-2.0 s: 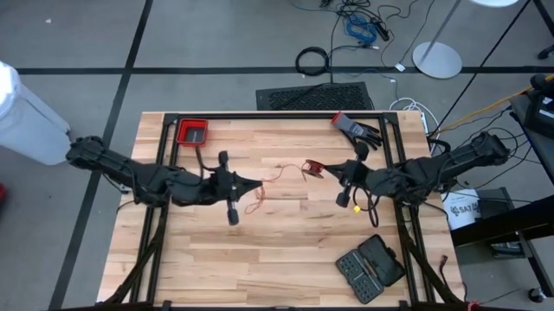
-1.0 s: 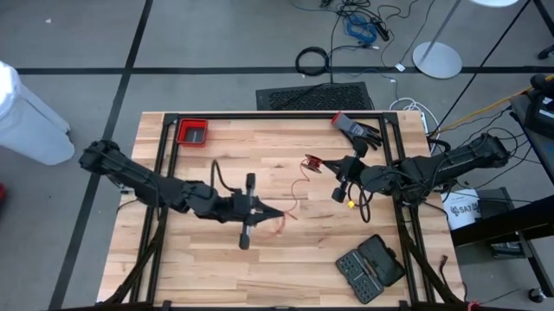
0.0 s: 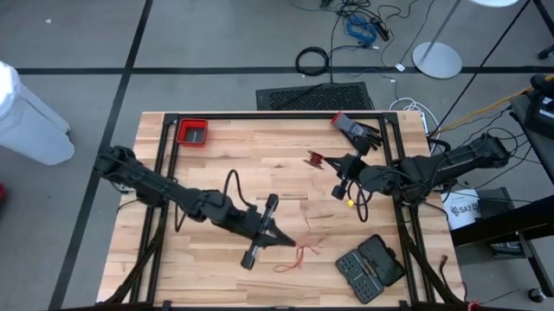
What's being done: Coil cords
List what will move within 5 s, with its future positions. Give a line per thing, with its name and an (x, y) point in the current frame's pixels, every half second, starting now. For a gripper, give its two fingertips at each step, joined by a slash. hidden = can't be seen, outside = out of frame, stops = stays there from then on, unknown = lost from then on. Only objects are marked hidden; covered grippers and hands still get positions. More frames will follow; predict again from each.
red wire spool: (315, 160) (315, 159) (315, 159) (315, 160) (313, 163) (311, 166) (308, 169) (306, 172) stops
robot's left gripper: (296, 244)/(296, 244) (294, 246)/(294, 246) (291, 241)/(290, 245) (292, 231)/(291, 237) (295, 207)/(295, 213) (295, 195)/(296, 200) (289, 185)/(292, 197) (290, 181)/(294, 194) (296, 179)/(300, 191) (295, 175)/(299, 187) (296, 176)/(299, 186)
robot's right gripper: (325, 159)/(325, 159) (325, 158)/(325, 158) (325, 159)/(325, 159) (325, 159)/(325, 159) (325, 159)/(325, 159) (320, 165)/(320, 165) (318, 168)/(318, 168) stops

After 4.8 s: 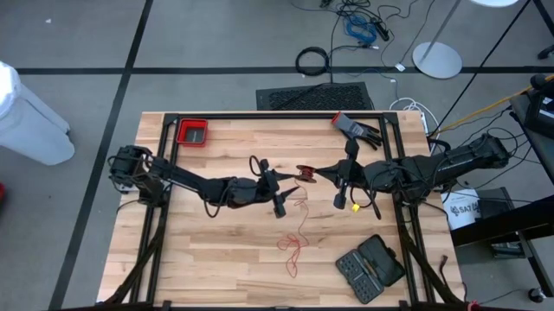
red wire spool: (306, 174) (306, 174) (306, 174) (306, 175) (306, 175) (305, 169) (301, 164) (299, 161) (298, 169) (300, 180) (306, 182)
robot's left gripper: (295, 175)/(299, 186) (297, 178)/(299, 185) (298, 180)/(298, 181) (297, 180)/(297, 180) (285, 174)/(285, 174) (285, 180)/(285, 180) (287, 185)/(287, 185) (298, 197)/(298, 197) (302, 196)/(302, 196) (297, 190)/(297, 190) (283, 178)/(283, 178)
robot's right gripper: (316, 171)/(316, 171) (316, 171)/(316, 171) (316, 171)/(316, 171) (316, 172)/(316, 172) (317, 172)/(317, 172) (315, 167)/(315, 167) (312, 162)/(312, 162) (311, 159)/(311, 159) (305, 166)/(305, 166) (311, 179)/(311, 179) (316, 181)/(316, 181)

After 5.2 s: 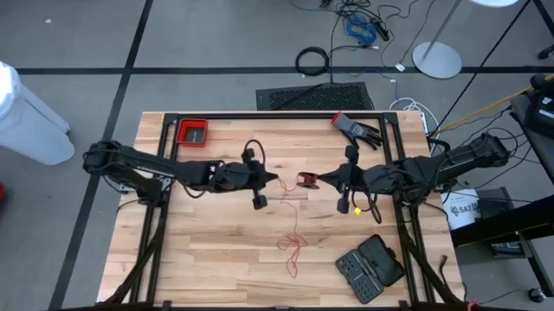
red wire spool: (307, 181) (313, 167) (311, 162) (310, 159) (307, 164) (306, 177) (309, 181) (309, 180) (309, 180) (309, 164) (311, 158)
robot's left gripper: (277, 175)/(277, 175) (279, 180)/(279, 180) (284, 189)/(284, 189) (299, 208)/(299, 209) (301, 208)/(301, 208) (295, 199)/(295, 199) (283, 186)/(283, 186) (271, 180)/(271, 180) (274, 192)/(274, 192) (274, 201)/(274, 201) (289, 222)/(289, 222)
robot's right gripper: (318, 177)/(318, 177) (323, 166)/(323, 166) (320, 160)/(320, 160) (320, 158)/(320, 158) (315, 163)/(315, 163) (316, 177)/(316, 177) (320, 183)/(320, 183) (324, 184)/(324, 184) (319, 179)/(319, 179) (320, 162)/(320, 162) (321, 157)/(321, 157)

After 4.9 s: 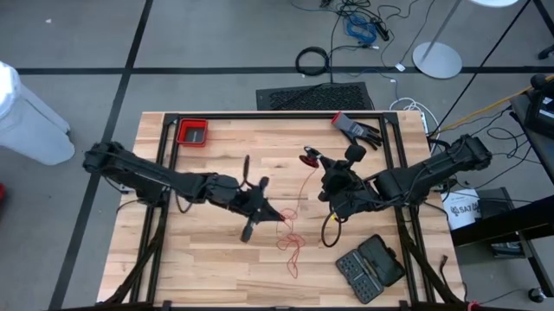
red wire spool: (311, 157) (311, 159) (314, 162) (309, 170) (307, 174) (306, 177) stops
robot's left gripper: (285, 220)/(285, 220) (292, 225)/(290, 232) (287, 210)/(285, 218) (289, 197)/(289, 205) (297, 198)/(297, 206) (293, 187)/(295, 194) (293, 187)/(295, 197) (299, 185)/(300, 196) (301, 185)/(303, 195) (302, 186)/(303, 193) (303, 194)/(303, 196)
robot's right gripper: (321, 157)/(321, 157) (321, 159)/(321, 159) (326, 161)/(326, 161) (320, 169)/(320, 169) (316, 175)/(316, 175) stops

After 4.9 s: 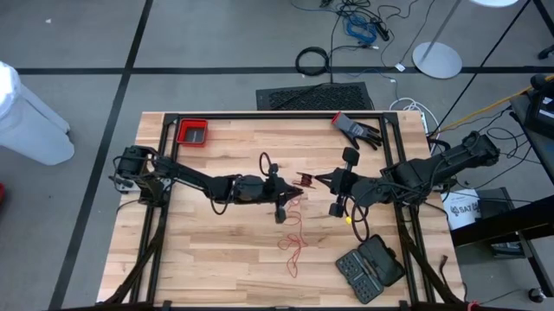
red wire spool: (306, 180) (306, 180) (306, 181) (307, 181) (309, 181) (309, 173) (306, 166) (298, 162) (292, 170) (290, 176) (295, 179)
robot's left gripper: (302, 190)/(303, 193) (302, 192)/(303, 196) (302, 193)/(302, 197) (300, 189)/(300, 190) (299, 186)/(299, 186) (289, 179)/(289, 179) (286, 188)/(286, 188) (293, 200)/(293, 200) (295, 194)/(295, 194) (288, 185)/(288, 185) (279, 175)/(279, 175)
robot's right gripper: (316, 178)/(316, 178) (316, 178)/(316, 178) (316, 178)/(316, 178) (316, 178)/(316, 178) (319, 178)/(319, 178) (319, 180)/(319, 180) (317, 164)/(317, 164) (309, 160)/(309, 160) (303, 165)/(303, 165) (299, 174)/(299, 174) (304, 177)/(304, 177)

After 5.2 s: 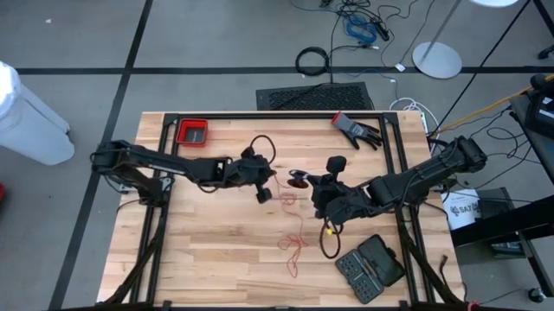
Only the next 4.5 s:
red wire spool: (298, 180) (302, 176) (303, 168) (303, 164) (305, 165) (307, 170) (309, 181) (314, 176) (312, 163) (309, 154)
robot's left gripper: (275, 171)/(275, 171) (259, 164)/(259, 164) (267, 180)/(267, 180) (288, 206)/(288, 206) (302, 216)/(302, 216) (295, 207)/(295, 207) (274, 178)/(274, 178) (261, 172)/(261, 172) (266, 196)/(266, 196) (277, 226)/(277, 226)
robot's right gripper: (308, 177)/(308, 177) (311, 175)/(311, 175) (312, 167)/(312, 167) (312, 161)/(312, 161) (314, 163)/(314, 163) (318, 170)/(318, 170) (318, 180)/(318, 180) (324, 173)/(324, 173) (321, 160)/(321, 160) (319, 151)/(319, 151)

